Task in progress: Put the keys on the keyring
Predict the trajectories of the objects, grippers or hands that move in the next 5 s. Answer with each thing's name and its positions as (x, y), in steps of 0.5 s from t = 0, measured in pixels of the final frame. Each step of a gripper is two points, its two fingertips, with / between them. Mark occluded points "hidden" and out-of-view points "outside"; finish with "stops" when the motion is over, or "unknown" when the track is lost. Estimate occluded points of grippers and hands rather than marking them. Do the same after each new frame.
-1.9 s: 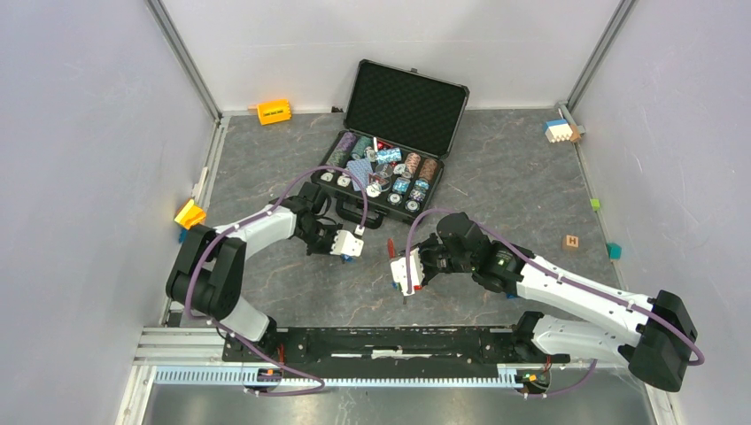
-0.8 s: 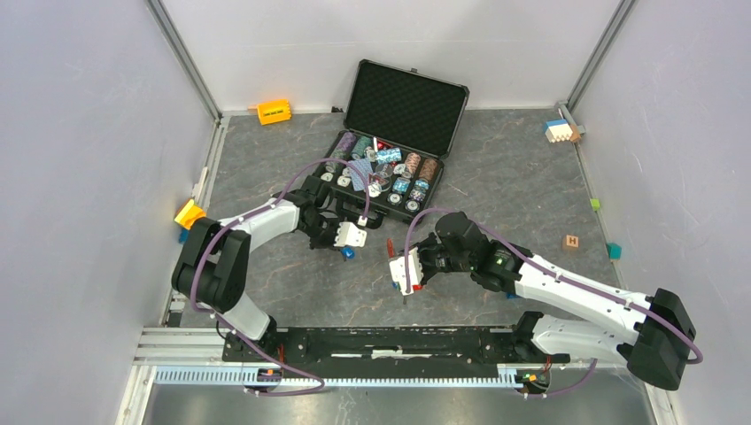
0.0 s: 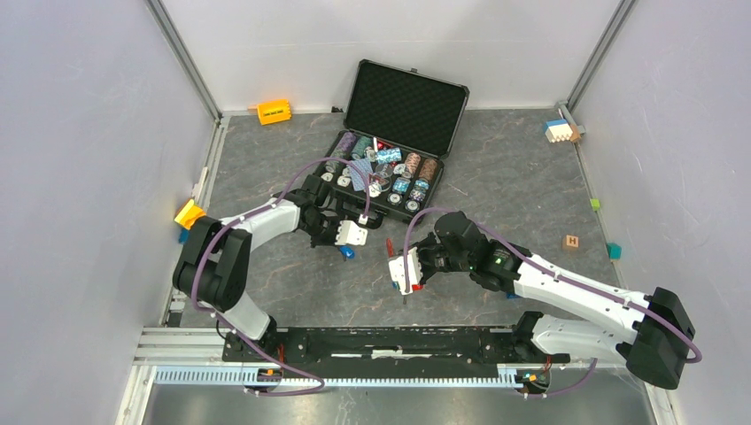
blue-tagged key: (346, 251) (346, 251) (347, 249) hidden (360, 240) (365, 250) hidden hidden hidden hidden hidden
red-handled keyring with keys: (398, 268) (398, 268) (396, 268) (388, 269) (386, 265) (385, 249) stops
robot's left gripper: (338, 243)/(338, 245) (338, 244)/(338, 244) (341, 238)/(341, 238) (351, 230)/(351, 230) (356, 236)/(356, 236) (365, 248)/(365, 248) (385, 247)/(385, 247) (388, 242)/(388, 242) (382, 237)/(382, 237) (371, 248)/(371, 248) (370, 243)/(370, 243)
robot's right gripper: (399, 253)/(399, 253) (398, 253)/(398, 253) (398, 254)/(398, 254) (390, 252)/(390, 252) (389, 244)/(389, 244) (390, 226)/(390, 226) (390, 222)/(390, 222) (394, 226)/(394, 226) (392, 231)/(392, 231) stops

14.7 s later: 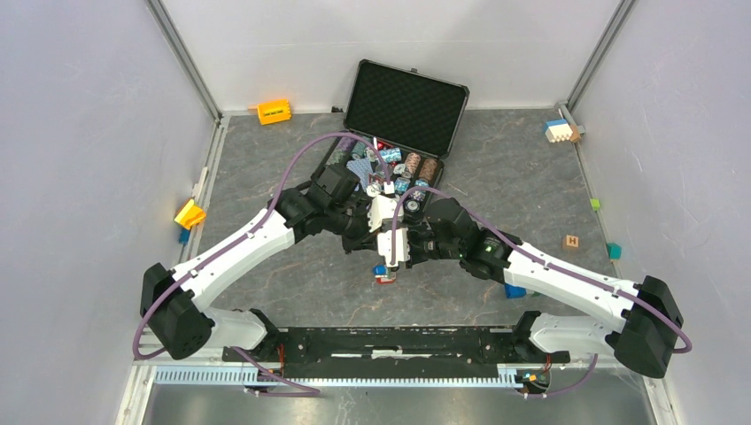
robot's left gripper: (378, 247)/(378, 247) (378, 247)/(378, 247) (379, 250)/(379, 250) (379, 250)/(379, 250) (378, 254)/(378, 254) (376, 258)/(376, 258) (380, 254)/(379, 257) (379, 251)/(379, 257) (377, 247)/(377, 255) (365, 228)/(365, 250) (374, 241)/(372, 262)

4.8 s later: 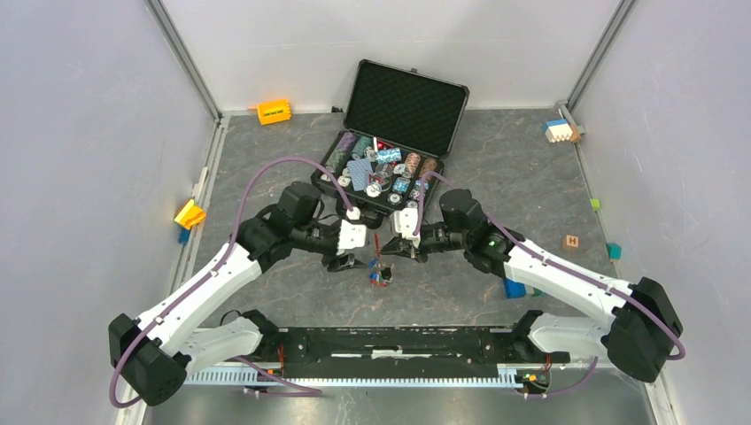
blue-tagged key: (373, 263) (372, 265) (372, 265) (373, 265) (371, 263) (367, 261) (359, 260) (355, 261) (350, 265) stops
red-handled keyring with keys: (379, 263) (378, 264) (378, 264) (378, 264) (378, 264) (376, 265) (367, 266) (364, 268) stops
robot's left gripper: (369, 244)/(367, 265) (376, 240)/(375, 255) (376, 245)/(375, 253) (377, 251)/(377, 252) (377, 251)/(377, 251) (372, 250)/(372, 250) (364, 248)/(364, 248) (360, 248)/(360, 248) stops
robot's right gripper: (380, 251)/(380, 251) (379, 252)/(379, 252) (380, 252)/(380, 252) (380, 251)/(380, 251) (381, 250)/(381, 250) (382, 253)/(381, 244) (376, 252)/(375, 241) (372, 257)/(370, 244) (369, 252)/(367, 241) stops

